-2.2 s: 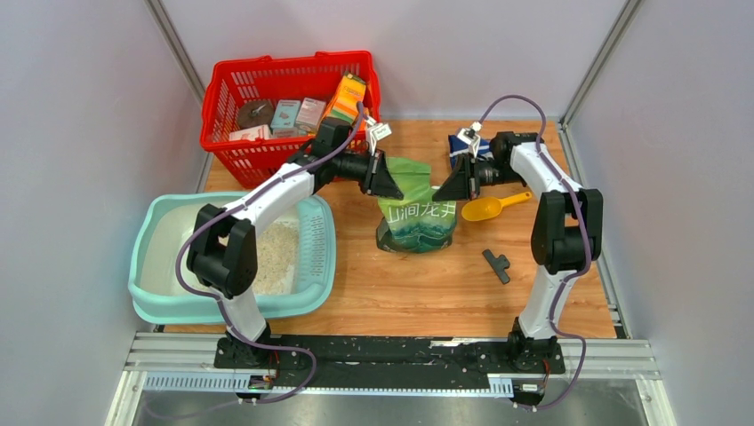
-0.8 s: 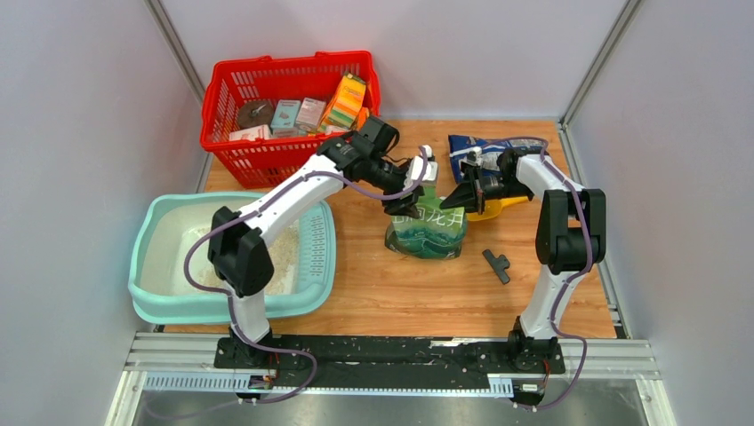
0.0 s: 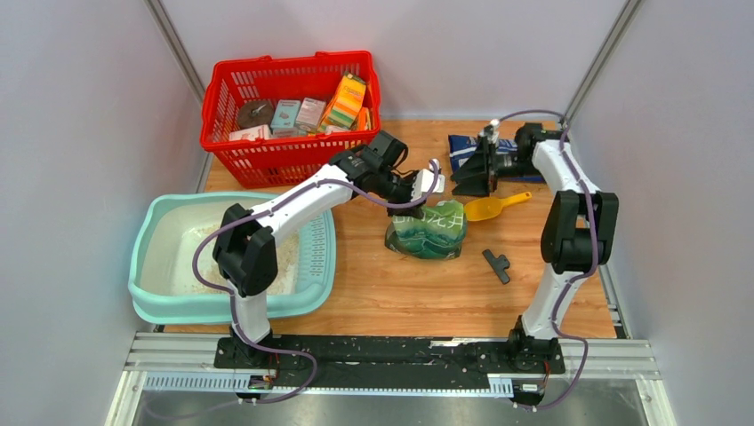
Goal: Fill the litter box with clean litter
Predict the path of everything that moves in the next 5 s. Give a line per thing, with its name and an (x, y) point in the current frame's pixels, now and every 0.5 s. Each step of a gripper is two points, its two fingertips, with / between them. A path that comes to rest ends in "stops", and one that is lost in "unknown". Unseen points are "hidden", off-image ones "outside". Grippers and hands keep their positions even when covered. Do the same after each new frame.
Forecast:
robot's left gripper: (423, 216)/(423, 218) (425, 213)/(425, 214) (424, 210)/(425, 212) (425, 209)/(425, 209) (426, 208)/(426, 208) (420, 205)/(421, 211) (410, 212)/(410, 212) (399, 213)/(399, 213) (388, 188)/(393, 208) (421, 195)/(424, 204) (420, 204)/(420, 204)
robot's right gripper: (452, 178)/(453, 191) (453, 216)/(463, 177) (444, 233)/(442, 204) (440, 222)/(439, 203) (443, 216)/(444, 197) (447, 212)/(448, 208) (450, 210)/(450, 210) (444, 199)/(444, 199) (443, 194)/(443, 194) (443, 193)/(443, 192) (450, 187)/(450, 187)

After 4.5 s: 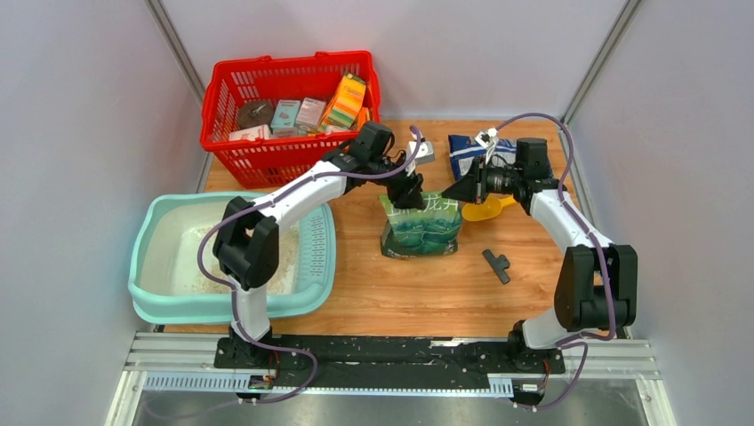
green litter bag: (421, 225) (415, 224) (410, 225) stops
robot's left gripper: (421, 193)/(425, 206) (421, 204)/(421, 204) (409, 207)/(409, 207) (403, 212)/(403, 212) (403, 208)/(403, 208) (417, 204)/(417, 205) (426, 203)/(427, 206) stops
robot's right gripper: (443, 193)/(443, 192) (447, 190)/(447, 190) (458, 186)/(462, 174) (431, 207)/(432, 188) (426, 205)/(426, 204) (427, 205)/(427, 205) (426, 205)/(426, 204) (440, 198)/(443, 184) (493, 248)/(504, 237) (503, 263)/(509, 261) (502, 263)/(507, 261)

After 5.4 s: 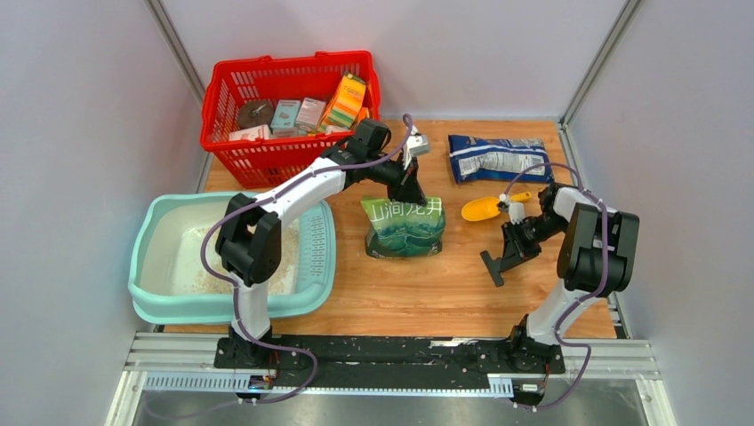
black bag clip: (494, 267) (482, 218) (465, 212) (446, 218) (442, 215) stops
robot's right gripper: (501, 268)/(503, 268) (498, 221)/(498, 221) (469, 215)/(469, 215) (455, 220)/(455, 220) (454, 215)/(454, 215) (450, 212)/(450, 212) (457, 208)/(464, 195) (455, 213)/(458, 200) (447, 216)/(448, 207) (445, 211)/(446, 205) (443, 211)/(444, 208)

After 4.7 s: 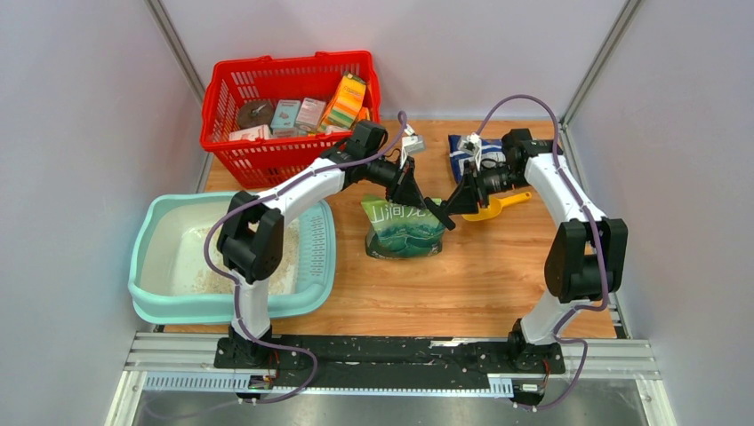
black bag clip: (441, 213) (441, 213) (443, 211) (443, 211) (442, 211) (443, 211) (443, 211) (443, 211) (443, 211) (446, 206) (451, 195)
robot's right gripper: (444, 212)/(445, 206) (445, 211)/(445, 207) (451, 210)/(452, 205) (444, 213)/(445, 209) (444, 210)/(445, 206) (457, 178)/(476, 160) (450, 212)/(458, 196) (444, 216)/(448, 205) (445, 210)/(446, 209) (446, 211)/(447, 209) (459, 193)/(460, 190)

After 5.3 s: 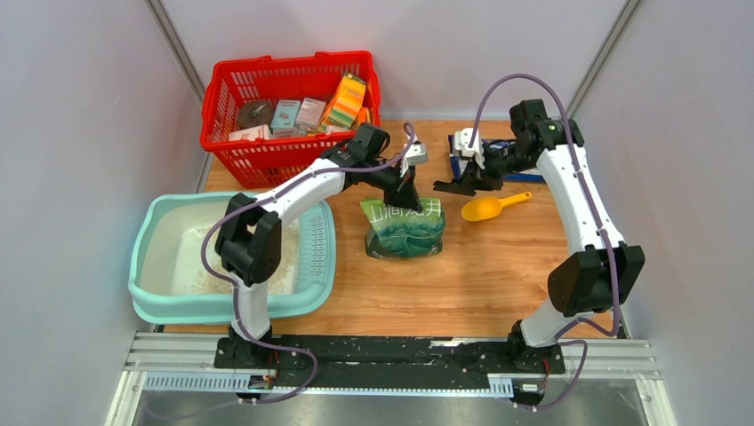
black bag clip: (455, 187) (455, 189) (455, 195) (456, 195) (456, 201) (453, 205) (443, 208) (434, 210) (427, 212) stops
robot's left gripper: (422, 209)/(422, 209) (421, 210)/(421, 210) (421, 210)/(421, 210) (421, 210)/(421, 210) (421, 210)/(421, 210) (421, 210)/(421, 212) (395, 209)/(396, 214) (394, 216)/(394, 216) stops
robot's right gripper: (460, 187)/(460, 184) (459, 188)/(459, 185) (460, 196)/(460, 194) (460, 196)/(460, 193) (461, 202)/(461, 199) (457, 205)/(457, 202) (447, 207)/(447, 204) (437, 209)/(436, 206) (428, 211)/(427, 208) (425, 211)/(425, 208) (426, 232)/(425, 211)

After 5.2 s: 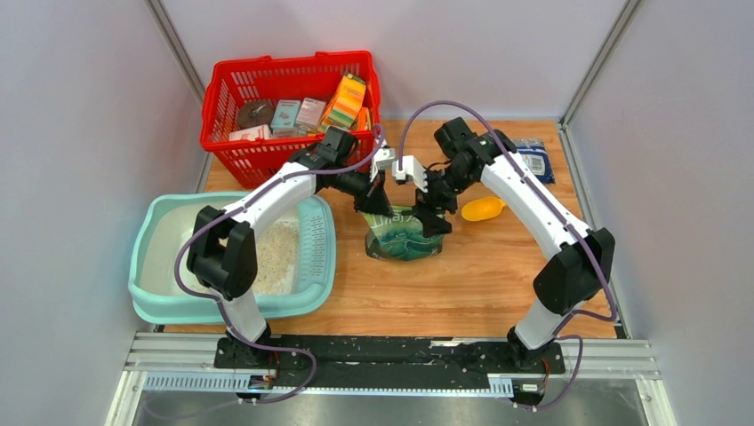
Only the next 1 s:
robot's left gripper: (394, 216)/(394, 216) (381, 196)/(386, 213) (342, 162)/(355, 184)
robot's right gripper: (425, 236)/(424, 205) (436, 193)/(458, 163) (469, 174)/(504, 155)

